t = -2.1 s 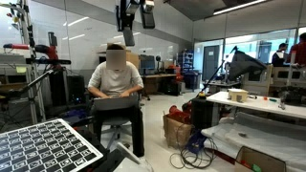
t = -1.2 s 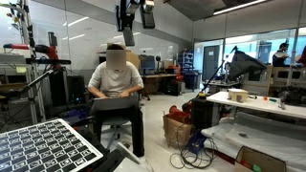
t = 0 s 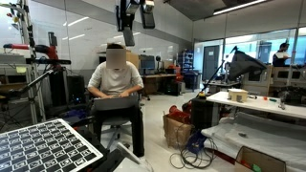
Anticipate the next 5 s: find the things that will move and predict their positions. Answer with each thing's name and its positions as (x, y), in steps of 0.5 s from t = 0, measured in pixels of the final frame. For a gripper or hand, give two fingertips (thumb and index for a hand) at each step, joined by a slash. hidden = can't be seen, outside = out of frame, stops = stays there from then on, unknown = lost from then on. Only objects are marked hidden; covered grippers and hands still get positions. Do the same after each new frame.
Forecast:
gripper: (149, 29)/(131, 46) (149, 29)/(131, 46) (149, 29)/(131, 46) (149, 29)/(131, 46) (149, 29)/(131, 46) (149, 29)/(131, 46) (149, 29)/(131, 46) (149, 29)/(131, 46) (149, 29)/(131, 46) (149, 31)/(131, 47) (147, 36)/(129, 49)

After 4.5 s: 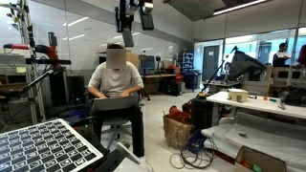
human hand on the left: (108, 97)/(108, 99) (109, 97)/(110, 99) (111, 96)/(113, 98) (114, 96)/(116, 98) stops
gripper: (149, 31)/(131, 47) (147, 37)/(129, 50) (145, 56)/(128, 62) (162, 54)/(145, 60) (174, 58)/(157, 63) (183, 60)/(166, 64) (182, 61)/(165, 66) (178, 66)/(160, 71) (168, 66)/(151, 71) (152, 68)/(138, 73) (152, 68)/(137, 73)

